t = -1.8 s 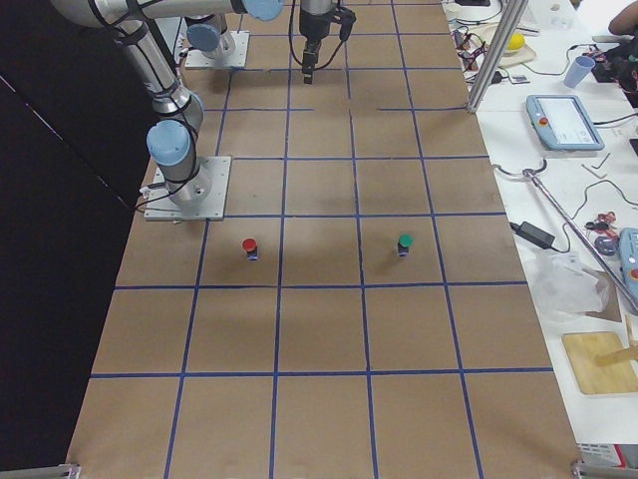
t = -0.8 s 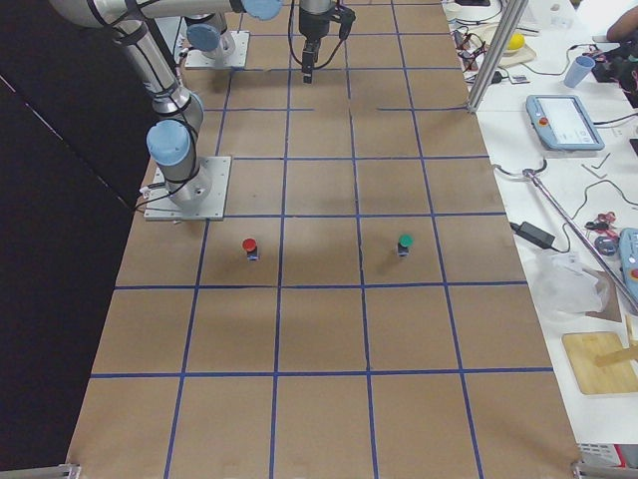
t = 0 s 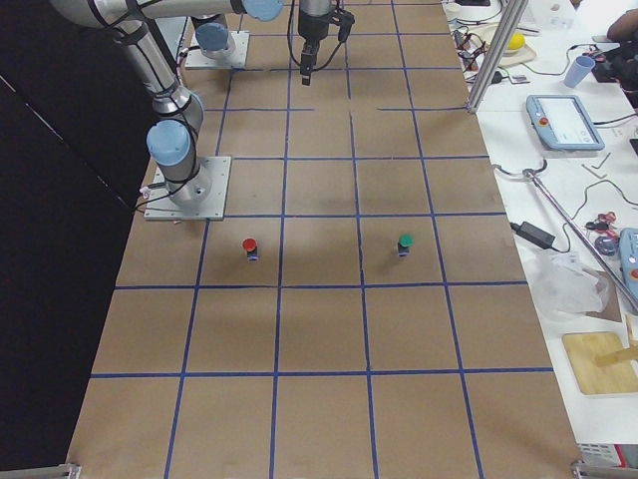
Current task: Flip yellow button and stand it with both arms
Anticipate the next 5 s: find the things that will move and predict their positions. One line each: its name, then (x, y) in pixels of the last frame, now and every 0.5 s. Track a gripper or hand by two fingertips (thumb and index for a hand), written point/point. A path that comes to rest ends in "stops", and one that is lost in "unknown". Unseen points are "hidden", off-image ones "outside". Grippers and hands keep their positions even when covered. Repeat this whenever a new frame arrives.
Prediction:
robot's left gripper: outside outside outside outside (328, 7)/(312, 12) (326, 10)/(312, 13) (322, 12)/(315, 14) (326, 10)/(319, 11) (328, 8)/(324, 6) (327, 5)/outside outside
robot's right gripper: (312, 66)/(306, 84) (311, 66)/(305, 85) (311, 66)/(305, 85) (312, 62)/(306, 82) (311, 62)/(305, 82) (309, 63)/(302, 83) (306, 63)/(299, 83) (304, 63)/(294, 82) (319, 37)/(299, 56) (340, 16)/(316, 33) outside/(317, 8)

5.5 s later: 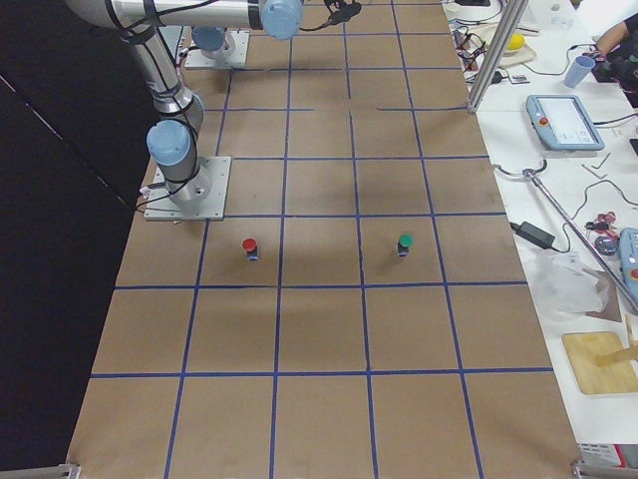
yellow push button: hidden hidden hidden hidden hidden hidden hidden hidden (333, 104) (331, 141) (329, 179)
robot's left gripper: outside outside outside outside outside outside outside (322, 12)/outside (320, 17)/(314, 12) (320, 11)/(313, 13) (323, 4)/(317, 10)
robot's right gripper: outside outside outside outside outside outside (345, 1)/(332, 7) (350, 49)/(340, 58) (333, 103)/(329, 114) (335, 146)/(337, 157) (330, 180)/(338, 189)

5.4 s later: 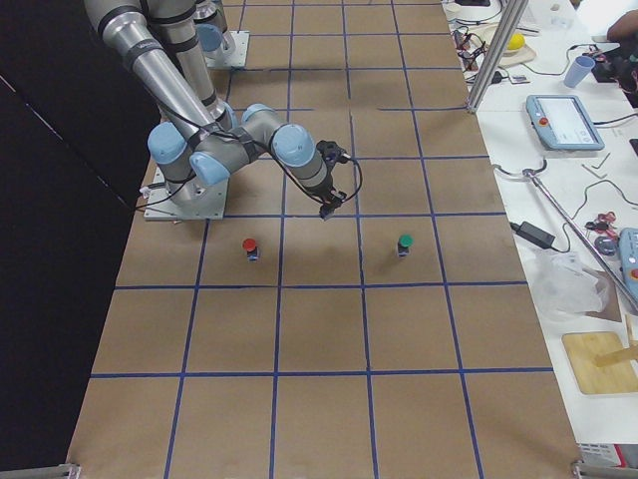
yellow push button: (327, 210) (327, 224) (326, 239) stops
human hand: outside outside outside (604, 22)/(600, 18) (588, 16)/(584, 12) (564, 8)/(560, 4) (562, 9)/(558, 5) (559, 10)/(554, 7) stops
robot's right gripper: (325, 199)/(336, 204) (324, 221)/(336, 225) (320, 233)/(332, 235) (323, 239)/(336, 241) (325, 238)/(337, 240) (323, 235)/(339, 238) (316, 226)/(344, 235) (312, 195)/(334, 214) (314, 141)/(319, 167) (320, 98)/(314, 123) (324, 71)/(318, 94)

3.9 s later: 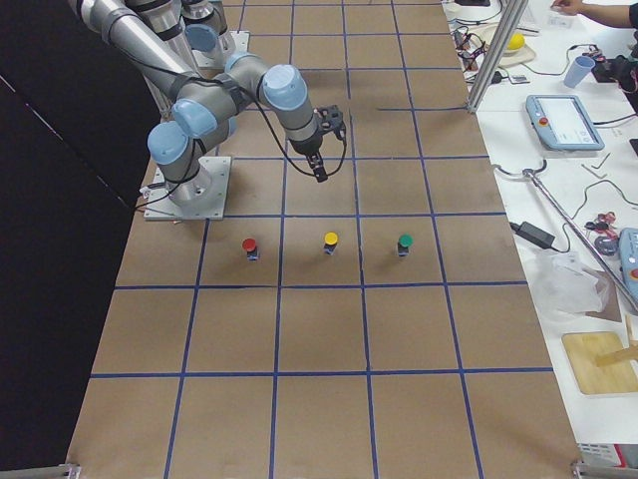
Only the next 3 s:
robot's right gripper: (313, 152)/(322, 178) (318, 107)/(314, 132) (325, 76)/(318, 100) (313, 61)/(308, 82) (306, 63)/(302, 83) (311, 65)/(306, 85) (312, 66)/(307, 85)

